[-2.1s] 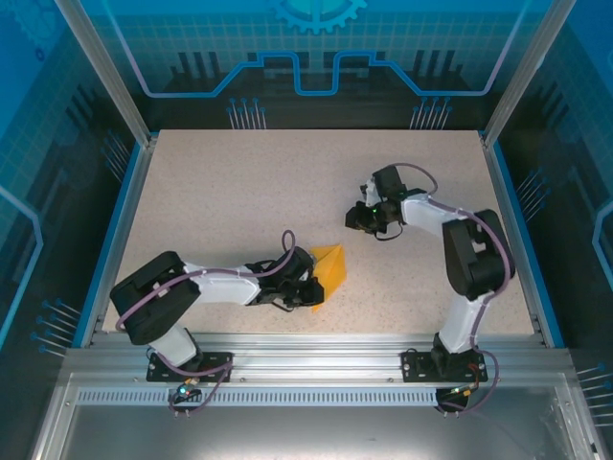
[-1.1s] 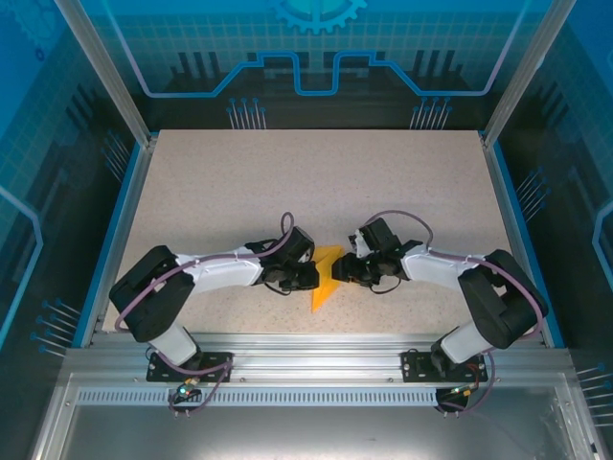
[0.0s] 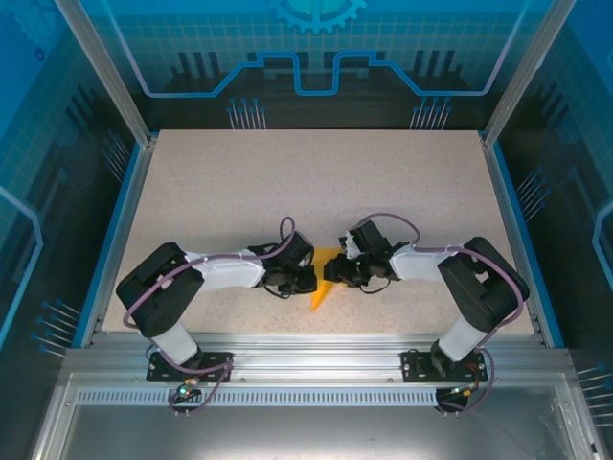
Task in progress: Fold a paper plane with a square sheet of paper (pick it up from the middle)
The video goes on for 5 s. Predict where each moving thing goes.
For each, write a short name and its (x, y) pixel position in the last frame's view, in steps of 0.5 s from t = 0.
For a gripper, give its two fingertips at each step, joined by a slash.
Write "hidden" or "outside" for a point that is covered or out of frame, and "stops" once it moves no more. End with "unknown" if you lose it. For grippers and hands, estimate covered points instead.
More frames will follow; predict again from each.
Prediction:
orange folded paper: (325, 273) (323, 272) (336, 257) (365, 259) (334, 278) (324, 284) stops
robot's left gripper: (310, 288)/(313, 288) (308, 289)/(312, 288) (293, 276)/(299, 275) (273, 280)/(280, 277) (255, 281)/(263, 278) (250, 283)/(259, 279) (264, 289)/(274, 285) (285, 293)/(295, 290) (288, 296)/(298, 293) (295, 298)/(309, 294) (306, 297)/(317, 293)
robot's right gripper: (324, 277)/(332, 280) (323, 277)/(326, 278) (335, 262)/(338, 262) (365, 259)/(367, 258) (337, 280)/(340, 279) (312, 294)/(328, 287) (325, 279)/(333, 278) (323, 291)/(324, 291) (334, 293)/(335, 293) stops

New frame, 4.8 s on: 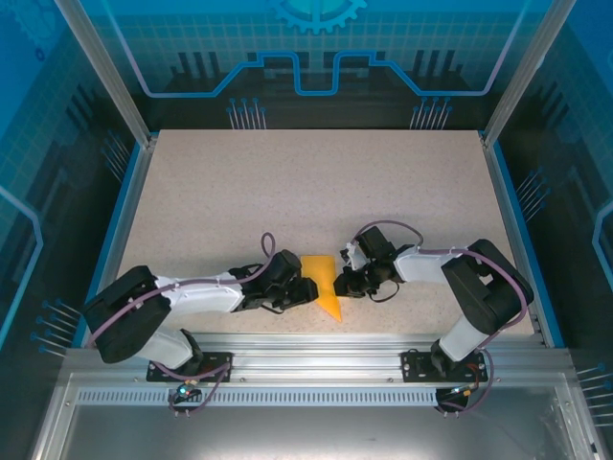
robot's left gripper: (301, 299)/(314, 294) (315, 289)/(323, 286) (317, 288)/(320, 287) (318, 289)/(319, 288) (322, 288)/(322, 288) (323, 288)/(324, 288) (317, 288)/(318, 288) (321, 287)/(322, 287) stops
robot's right gripper: (335, 294)/(336, 294) (335, 294)/(336, 294) (335, 294)/(337, 294) (341, 285)/(346, 285) (335, 303)/(345, 298) (330, 311)/(339, 300) (327, 306)/(335, 297) (329, 308)/(337, 297) (326, 305)/(333, 295) (328, 302)/(333, 295) (331, 300)/(331, 299)

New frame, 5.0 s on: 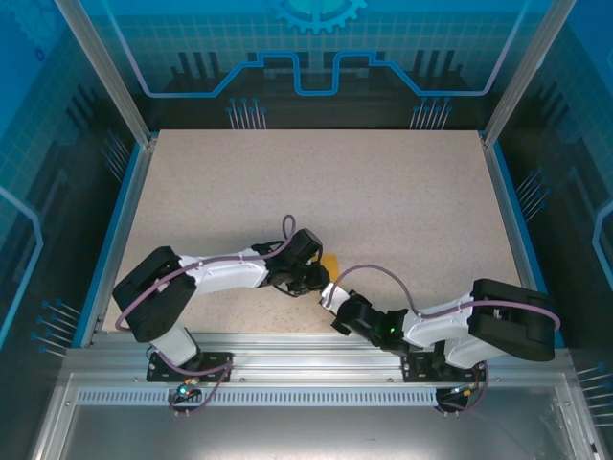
robot's left gripper: (319, 287)/(326, 285) (306, 280)/(320, 275) (313, 279)/(324, 275) (321, 283)/(332, 279) (326, 283)/(337, 279) (332, 279)/(342, 275) (330, 280)/(340, 276) (328, 279)/(338, 275) (327, 280)/(337, 276) (330, 274)/(342, 269) (332, 279)/(344, 274)
robot's right gripper: (331, 300)/(331, 299) (340, 291)/(340, 291) (344, 291)/(344, 291) (342, 292)/(342, 292) (343, 291)/(343, 291) (343, 292)/(351, 291) (345, 293)/(353, 292) (343, 295)/(348, 294) (343, 295)/(345, 295) stops

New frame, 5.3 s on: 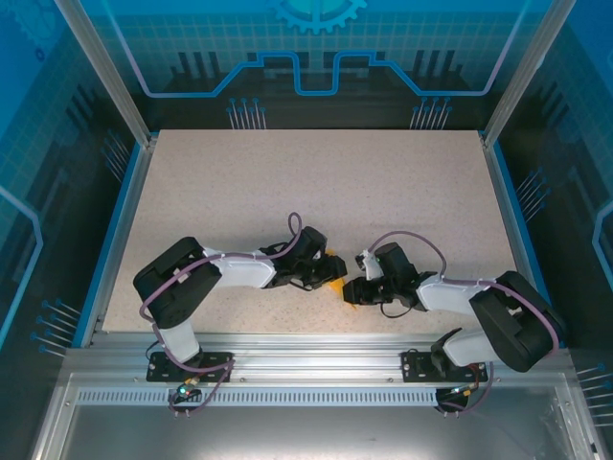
robot's right gripper: (341, 295)/(346, 295) (345, 296)/(347, 296) (346, 294)/(349, 295) (350, 296)/(356, 297) (352, 296)/(354, 297) (353, 293)/(357, 294) (347, 287)/(349, 287) (347, 295)/(348, 295) (352, 297)/(354, 297) (357, 300)/(359, 300) (362, 302)/(362, 302)

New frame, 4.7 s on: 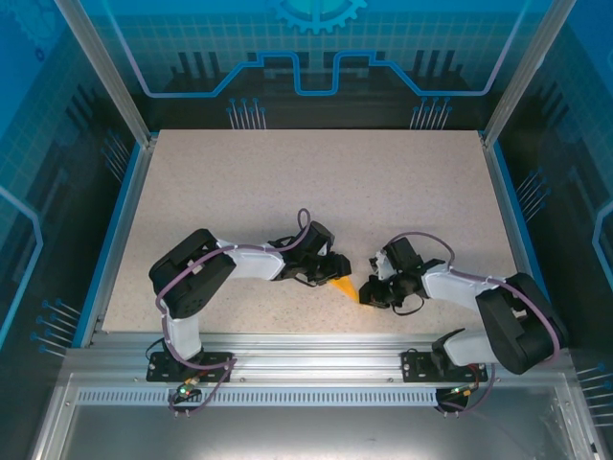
robot's left gripper: (338, 277)/(348, 273) (338, 277)/(349, 273) (338, 277)/(349, 273) (339, 277)/(349, 273) (337, 275)/(348, 271) (332, 268)/(342, 265) (313, 258)/(323, 254) (293, 246)/(305, 242) (335, 276)/(346, 274) stops
robot's right gripper: (360, 302)/(361, 303) (364, 303)/(366, 303) (359, 293)/(362, 294) (350, 295)/(353, 296) (351, 295)/(352, 296) (352, 295)/(352, 295) (352, 295)/(352, 295) (351, 295)/(351, 295) (352, 295)/(352, 295) (346, 289)/(348, 289) (352, 296)/(353, 296)

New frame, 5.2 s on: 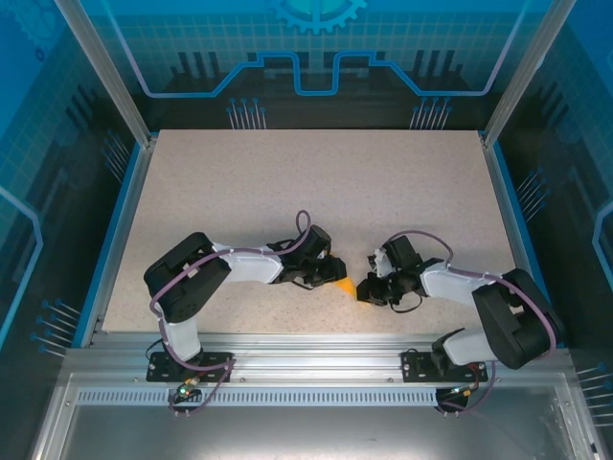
robot's left gripper: (333, 278)/(343, 275) (333, 278)/(343, 275) (333, 278)/(343, 275) (333, 277)/(343, 275) (307, 256)/(317, 252) (289, 242)/(302, 236) (307, 282)/(328, 274) (314, 279)/(337, 267) (318, 279)/(339, 269) (317, 281)/(321, 279) (315, 283)/(315, 283)
robot's right gripper: (357, 299)/(359, 299) (364, 302)/(366, 303) (369, 301)/(373, 302) (355, 297)/(356, 298) (355, 297)/(356, 297) (351, 276)/(358, 277) (359, 278)/(367, 280) (361, 279)/(370, 280) (363, 283)/(373, 285) (362, 282)/(372, 284) (352, 282)/(363, 283)

